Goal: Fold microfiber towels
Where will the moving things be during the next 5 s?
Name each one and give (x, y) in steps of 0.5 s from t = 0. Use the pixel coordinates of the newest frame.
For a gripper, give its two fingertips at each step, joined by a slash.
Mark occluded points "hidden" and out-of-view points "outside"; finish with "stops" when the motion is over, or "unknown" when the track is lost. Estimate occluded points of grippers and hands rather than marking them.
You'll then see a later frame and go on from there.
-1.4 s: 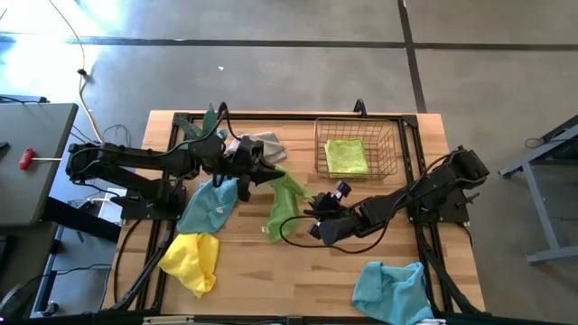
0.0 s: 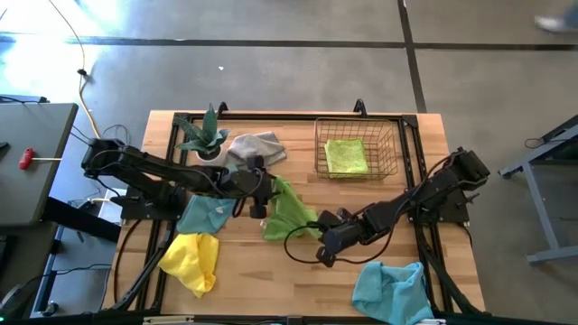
green microfiber towel: (288, 213) (294, 224) (299, 235) (304, 243) (308, 246) (322, 252) (322, 242) (319, 241) (316, 239) (311, 229) (306, 220)
robot's left gripper: (279, 179)/(279, 192) (271, 175)/(271, 188) (295, 225)/(288, 238) (293, 219)/(290, 233) (294, 237)/(288, 251) (304, 225)/(298, 241) (307, 216)/(301, 233) (309, 219)/(303, 235) (322, 242)/(313, 256) (310, 262)/(297, 272) (314, 271)/(302, 282)
robot's right gripper: (319, 241)/(319, 241) (322, 252)/(322, 252) (306, 269)/(306, 269) (294, 239)/(294, 239) (344, 272)/(344, 272) (363, 242)/(363, 242) (323, 234)/(323, 234) (338, 240)/(338, 240) (326, 254)/(326, 254) (333, 262)/(333, 262) (311, 208)/(311, 208)

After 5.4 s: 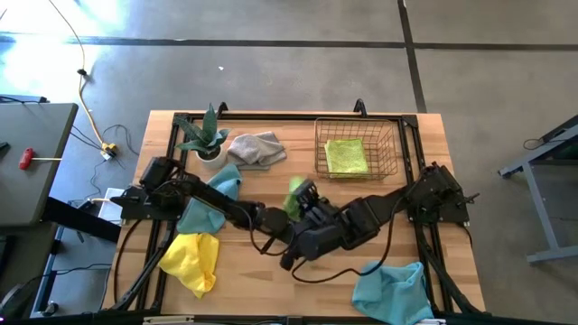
green microfiber towel: (303, 212) (299, 210) (295, 209) (293, 208) (293, 208) (293, 209) (294, 209) (294, 209) (294, 209) (281, 214) (278, 210)
robot's left gripper: (326, 242)/(320, 257) (326, 236)/(323, 252) (324, 228)/(324, 244) (321, 249)/(317, 264) (326, 246)/(322, 262) (307, 217)/(308, 230) (307, 212)/(308, 225) (300, 222)/(300, 230) (297, 226)/(297, 226) (270, 213)/(270, 213) (250, 194)/(250, 194)
robot's right gripper: (298, 196)/(298, 196) (325, 217)/(325, 217) (322, 195)/(322, 195) (317, 182)/(317, 182) (318, 174)/(318, 174) (319, 176)/(319, 176) (319, 177)/(319, 177) (319, 177)/(319, 177) (321, 179)/(321, 179) (322, 198)/(322, 198) (316, 187)/(316, 187)

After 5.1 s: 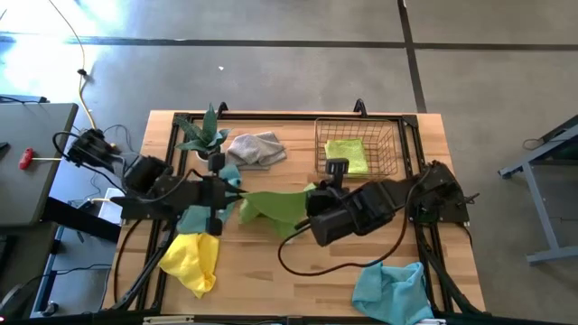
green microfiber towel: (277, 209) (274, 188) (274, 158) (275, 202) (271, 222) (274, 223) (278, 221) (283, 219) (283, 235) (283, 249) (284, 245)
robot's left gripper: (250, 192)/(250, 192) (247, 161)/(247, 161) (245, 129)/(245, 129) (238, 201)/(238, 201) (236, 193)/(236, 193) (241, 140)/(241, 140) (238, 189)/(238, 189) (251, 259)/(251, 259) (249, 296)/(249, 296) (246, 268)/(246, 268) (247, 244)/(247, 244)
robot's right gripper: (315, 183)/(315, 183) (315, 158)/(315, 158) (316, 140)/(316, 140) (317, 207)/(317, 207) (322, 204)/(322, 204) (328, 122)/(328, 122) (327, 191)/(327, 191) (331, 256)/(331, 256) (332, 283)/(332, 283) (326, 258)/(326, 258) (320, 231)/(320, 231)

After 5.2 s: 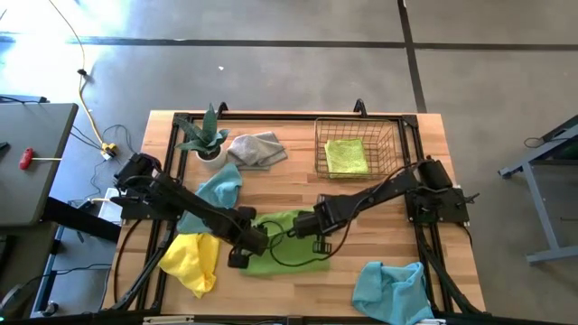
robot's left gripper: (249, 241)/(249, 241) (249, 233)/(249, 233) (246, 225)/(245, 233) (240, 219)/(240, 227) (250, 220)/(247, 228) (256, 224)/(254, 231) (252, 226)/(250, 234) (251, 227)/(251, 231) (251, 224)/(251, 228) (286, 212)/(286, 216) (303, 212)/(301, 222)
robot's right gripper: (319, 227)/(319, 227) (318, 227)/(318, 227) (319, 222)/(319, 215) (319, 227)/(319, 219) (320, 224)/(319, 216) (321, 222)/(320, 214) (320, 229)/(320, 224) (322, 229)/(322, 228) (321, 217)/(321, 217) (316, 216)/(316, 216) (316, 221)/(316, 221)

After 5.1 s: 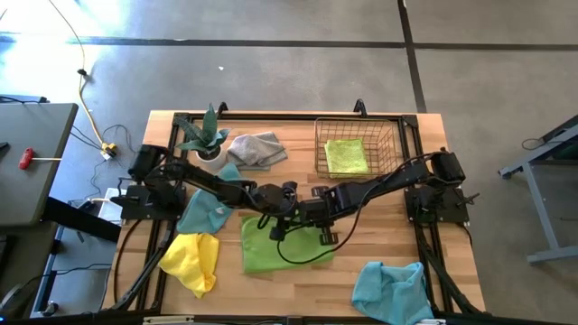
green microfiber towel: (285, 240) (285, 240) (282, 238) (277, 236) (268, 235) stops
robot's left gripper: (307, 211)/(305, 223) (307, 215)/(304, 226) (286, 227)/(283, 235) (261, 227)/(259, 235) (254, 221)/(252, 230) (243, 221)/(242, 229) (240, 224)/(240, 226) (241, 232)/(241, 232) (249, 226)/(249, 231) (240, 203)/(241, 213) (278, 212)/(277, 222)
robot's right gripper: (316, 221)/(316, 221) (316, 220)/(316, 220) (319, 217)/(319, 217) (316, 218)/(316, 218) (312, 215)/(312, 215) (307, 210)/(307, 210) (300, 202)/(300, 202) (299, 198)/(299, 198) (299, 199)/(299, 199) (303, 201)/(303, 201) (303, 212)/(303, 212)

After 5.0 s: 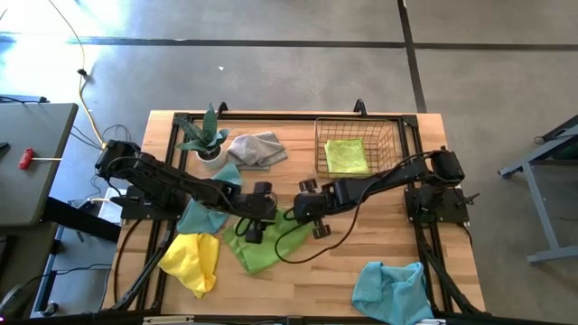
green microfiber towel: (267, 237) (267, 236) (267, 236) (266, 236) (266, 236) (263, 237) (272, 243) (280, 249) (287, 253) stops
robot's left gripper: (278, 212)/(277, 222) (290, 210)/(288, 220) (270, 225)/(268, 233) (249, 229)/(248, 235) (238, 234)/(237, 241) (237, 238)/(237, 239) (246, 227)/(246, 227) (259, 251)/(259, 252) (265, 239)/(263, 245) (261, 222)/(258, 233) (296, 220)/(294, 232)
robot's right gripper: (303, 212)/(303, 212) (302, 211)/(302, 211) (302, 208)/(302, 208) (303, 204)/(303, 204) (305, 204)/(305, 204) (299, 200)/(299, 200) (310, 192)/(310, 192) (317, 225)/(317, 225) (321, 225)/(321, 225) (322, 222)/(322, 222) (313, 223)/(313, 223)

